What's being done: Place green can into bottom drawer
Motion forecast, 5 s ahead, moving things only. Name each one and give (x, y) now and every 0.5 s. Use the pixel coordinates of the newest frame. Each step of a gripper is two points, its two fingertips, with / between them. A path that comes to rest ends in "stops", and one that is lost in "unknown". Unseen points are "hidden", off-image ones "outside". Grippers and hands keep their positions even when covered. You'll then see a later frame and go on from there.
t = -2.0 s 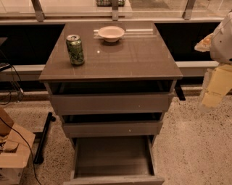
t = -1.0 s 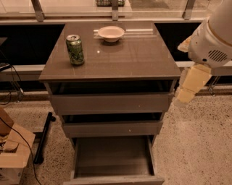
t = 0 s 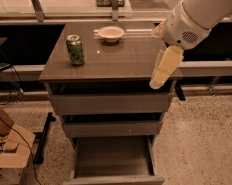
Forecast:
green can: (75, 50) (75, 50) (75, 50) (75, 50) (75, 50) (75, 50) (75, 50) (71, 51) (72, 50) (84, 46) (100, 50)
robot gripper: (154, 85)/(152, 34) (129, 80)/(130, 32) (112, 76)/(109, 34) (98, 73)/(93, 35) (90, 70)/(87, 34) (81, 67)/(80, 32) (73, 65)/(73, 31) (67, 60)/(66, 35) (66, 53)/(65, 37) (78, 49)/(76, 32) (94, 53)/(91, 35)

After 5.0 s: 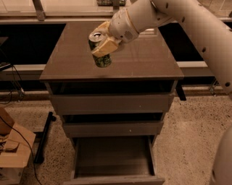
green can: (100, 50) (114, 65) (123, 85) (125, 100) (127, 116) (128, 122) (131, 130) (132, 134) (129, 138) (125, 141) (121, 145)
robot gripper: (94, 53)/(91, 35) (107, 68)/(106, 49) (115, 87)/(114, 70) (116, 102)/(117, 87) (118, 117)/(120, 103) (120, 123)/(122, 109) (123, 131)/(127, 116) (125, 134)/(129, 122) (123, 137)/(127, 127) (119, 141)/(124, 131) (115, 145)/(121, 135)

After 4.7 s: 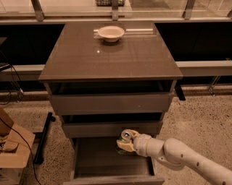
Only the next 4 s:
green can: (124, 142) (120, 147) (118, 151) (118, 153) (117, 152) (116, 153) (115, 155) (115, 156) (115, 157)
robot gripper: (118, 142)/(123, 132) (114, 147)/(120, 137) (112, 151)/(118, 141) (112, 153)/(117, 143) (111, 152)/(116, 143) (110, 153)/(115, 144) (109, 156)/(116, 146) (109, 157)/(117, 148) (108, 158)/(117, 149)

